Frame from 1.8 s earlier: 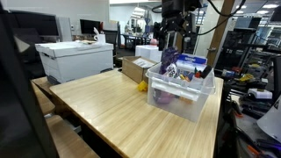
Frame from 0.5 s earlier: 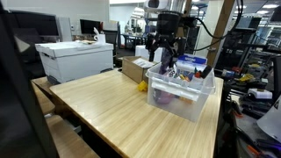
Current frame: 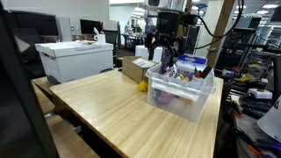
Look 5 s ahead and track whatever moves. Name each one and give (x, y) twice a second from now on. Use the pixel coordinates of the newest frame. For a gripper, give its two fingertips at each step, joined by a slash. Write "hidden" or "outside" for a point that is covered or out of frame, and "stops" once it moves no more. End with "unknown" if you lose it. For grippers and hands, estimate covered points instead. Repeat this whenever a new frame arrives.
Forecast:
gripper: (151, 61)/(170, 67) (154, 62)/(173, 68) (153, 59)/(173, 65) (155, 59)/(175, 65) (158, 63)/(171, 66) (163, 65)/(166, 66) (164, 65)/(165, 66) (164, 65)/(165, 65) (162, 60)/(163, 60) (163, 57)/(164, 58) (166, 60)/(177, 62)

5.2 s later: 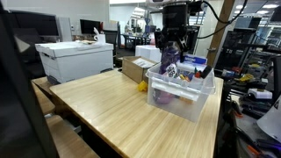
purple plastic candy bag: (167, 75) (166, 75) (166, 79) (166, 81) (166, 83) (166, 83) (167, 83) (168, 82) (169, 83) stops
gripper: (165, 60)/(181, 62) (159, 62)/(180, 66) (161, 71)/(180, 75) (163, 73)/(182, 77) (161, 76)/(179, 81) (160, 77)/(178, 82) (161, 74)/(178, 81) (166, 73)/(183, 80) (171, 78)/(188, 85) (168, 81)/(184, 89) (168, 83)/(183, 91)

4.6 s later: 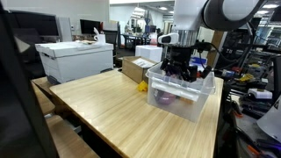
purple plastic candy bag: (169, 84) (169, 85) (169, 85) (169, 85) (170, 82) (171, 79) (172, 69) (170, 57) (167, 42) (172, 31) (180, 25)
gripper: (168, 82)/(184, 90) (168, 83)/(183, 91) (170, 85)/(180, 91) (172, 88)/(176, 90) (178, 89)/(178, 89) (179, 85)/(179, 85) (177, 76)/(178, 76) (175, 61)/(175, 61) (171, 46)/(171, 46) (170, 34)/(171, 34) (182, 30)/(182, 30)

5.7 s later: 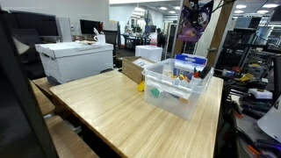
purple plastic candy bag: (195, 22) (203, 25) (206, 26) (206, 26) (206, 28) (206, 31) (206, 34) (206, 39) (206, 45) (207, 53) (207, 58)
gripper: (194, 28)/(194, 28) (202, 30)/(202, 30) (204, 31)/(204, 31) (204, 31)/(204, 31) (204, 31)/(204, 31) (204, 32)/(204, 32) (205, 37)/(205, 37) (204, 41)/(204, 41) (204, 46)/(204, 46) (206, 54)/(206, 54) (205, 59)/(205, 59)

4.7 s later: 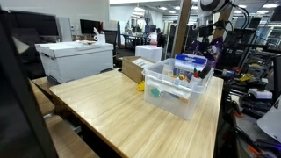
purple plastic candy bag: (207, 56) (206, 59) (206, 60) (205, 61) (205, 62) (202, 65) stops
gripper: (206, 57)/(206, 57) (205, 59)/(205, 59) (205, 59)/(205, 59) (205, 60)/(205, 60) (204, 63)/(204, 63) (200, 66)/(200, 66) (200, 68)/(200, 68) (200, 68)/(200, 68) (200, 68)/(200, 68) (200, 68)/(199, 68) (202, 67)/(199, 68)

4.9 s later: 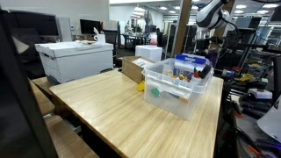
gripper: (202, 67)/(199, 68) (203, 63)/(199, 64) (203, 54)/(199, 56) (201, 48)/(198, 49) (193, 47)/(192, 49) (188, 50)/(190, 53) (189, 54)/(191, 56) (190, 57)/(191, 58) (190, 58)/(190, 58) (192, 59)/(193, 59) (192, 60)/(195, 60)

